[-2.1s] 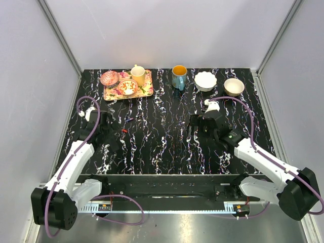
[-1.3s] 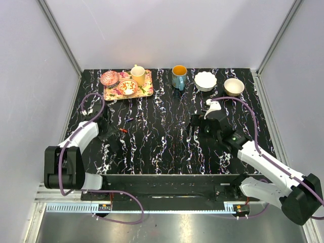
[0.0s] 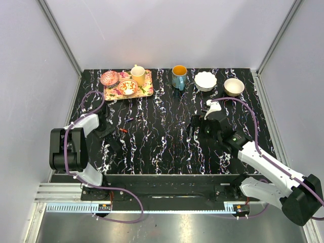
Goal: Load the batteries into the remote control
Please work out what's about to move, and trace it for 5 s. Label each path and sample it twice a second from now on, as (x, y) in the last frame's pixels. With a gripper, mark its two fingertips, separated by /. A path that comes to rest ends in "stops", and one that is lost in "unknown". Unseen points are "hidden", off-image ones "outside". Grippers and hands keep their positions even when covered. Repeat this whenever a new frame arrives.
black remote control: (111, 140) (125, 122) (145, 111) (161, 113) (165, 112) (166, 113) (167, 115) (177, 112) (184, 115) stops
black battery cover: hidden hidden hidden (164, 124) (168, 122) (169, 123) (170, 125) (181, 122) (188, 126) hidden hidden
left gripper: (112, 132)/(103, 138) (130, 119)/(124, 124) (149, 108)/(146, 113) (161, 108)/(160, 111) (165, 108)/(164, 110) (166, 108)/(165, 111) (167, 109)/(166, 111) (171, 111)/(170, 113) (181, 114)/(180, 117) (187, 110)/(186, 113) (188, 112)/(187, 115)
right gripper: (186, 132)/(191, 136) (184, 129)/(188, 135) (178, 127)/(182, 133) (170, 128)/(173, 131) (166, 127)/(169, 130) (167, 128)/(169, 131) (167, 130)/(170, 133) (177, 128)/(179, 131) (185, 128)/(188, 132) stops

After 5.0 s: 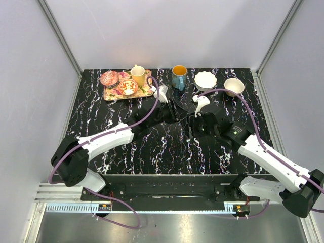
black remote control: (186, 116) (184, 118) (165, 124) (159, 119) (156, 118) (154, 119) (155, 119) (155, 119) (155, 118) (156, 118) (161, 120)
black battery cover: hidden hidden (171, 134) (166, 128) (163, 127) (162, 128) (162, 129) (162, 128) (162, 128) (162, 127) (165, 130)
left gripper: (188, 112)/(187, 115) (189, 113)/(187, 116) (170, 117)/(168, 121) (165, 111)/(163, 116) (160, 111)/(158, 115) (159, 112)/(157, 116) (160, 112)/(157, 117) (160, 112)/(157, 116) (160, 111)/(157, 116) (161, 111)/(158, 115) (167, 114)/(164, 118)
right gripper: (184, 129)/(187, 134) (183, 130)/(186, 135) (180, 128)/(184, 134) (170, 128)/(173, 132) (164, 123)/(167, 127) (160, 123)/(163, 127) (160, 124)/(163, 128) (159, 124)/(163, 128) (159, 123)/(162, 128) (168, 125)/(171, 129) (170, 125)/(173, 134)

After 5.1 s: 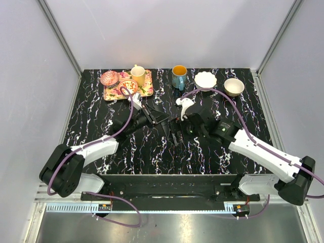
black remote control: (163, 120) (165, 119) (165, 119) (166, 119) (166, 119) (164, 118) (158, 119) (147, 125) (139, 136) (137, 136) (136, 133)
black battery cover: (166, 131) (168, 130) (168, 130) (169, 130) (169, 130) (172, 131) (182, 132) (192, 128) (191, 125) stops
left gripper: (169, 115)/(167, 119) (171, 114)/(169, 118) (171, 114)/(169, 118) (172, 114)/(169, 118) (172, 114)/(169, 118) (169, 112)/(167, 116) (162, 111)/(159, 115) (153, 118)/(149, 123) (144, 129)/(140, 135) (143, 130)/(139, 135) (141, 127)/(137, 132)
right gripper: (169, 125)/(172, 136) (167, 125)/(171, 135) (167, 125)/(171, 135) (167, 125)/(171, 135) (168, 125)/(171, 135) (170, 127)/(173, 136) (179, 129)/(182, 137) (189, 129)/(194, 133) (187, 127)/(195, 127) (184, 127)/(197, 128) (183, 120)/(195, 121)

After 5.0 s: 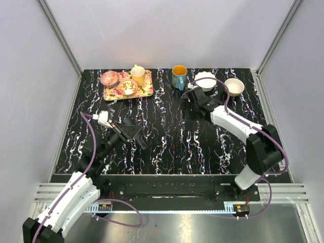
black remote control: (136, 133) (134, 135) (132, 135) (131, 137) (134, 140) (129, 139) (126, 137) stops
left gripper: (141, 127)/(137, 132) (140, 128)/(135, 134) (138, 129)/(133, 135) (138, 130)/(133, 136) (140, 134)/(135, 139) (135, 132)/(130, 138) (131, 130)/(127, 136) stops
right gripper: (183, 119)/(195, 120) (155, 115)/(165, 115) (139, 116)/(150, 114) (139, 117)/(148, 115) (140, 118)/(149, 115) (139, 117)/(149, 115) (138, 115)/(147, 113) (136, 116)/(145, 114) (136, 119)/(144, 116) (137, 119)/(144, 116) (141, 119)/(146, 118)

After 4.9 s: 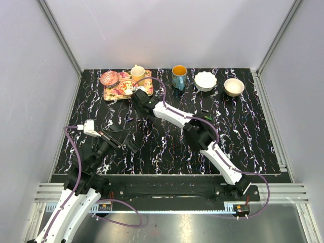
black remote control: (125, 138) (127, 136) (130, 136) (134, 137) (135, 138) (137, 138) stops
left gripper: (130, 130)/(126, 137) (132, 129)/(128, 135) (136, 130)/(131, 136) (140, 130)/(135, 136) (141, 131)/(136, 137) (143, 132)/(138, 138) stops
right gripper: (139, 118)/(144, 116) (153, 128)/(158, 126) (161, 133)/(166, 131) (168, 138)/(174, 135) (169, 135)/(178, 132) (179, 121)/(186, 124) (172, 129)/(181, 135) (169, 129)/(179, 137) (168, 128)/(179, 136) (168, 128)/(178, 135) (169, 133)/(180, 133)

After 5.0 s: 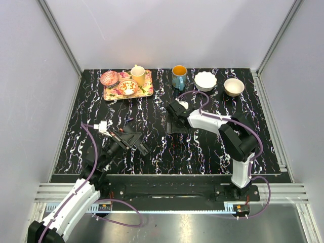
black battery: (172, 133) hidden hidden hidden hidden (178, 128) stops
right gripper: (169, 133)/(180, 133) (167, 136)/(178, 133) (166, 136)/(177, 133) (167, 136)/(177, 133) (169, 135)/(178, 133) (173, 127)/(181, 130) (171, 125)/(182, 128) (172, 125)/(182, 126) (173, 127)/(181, 124) stops

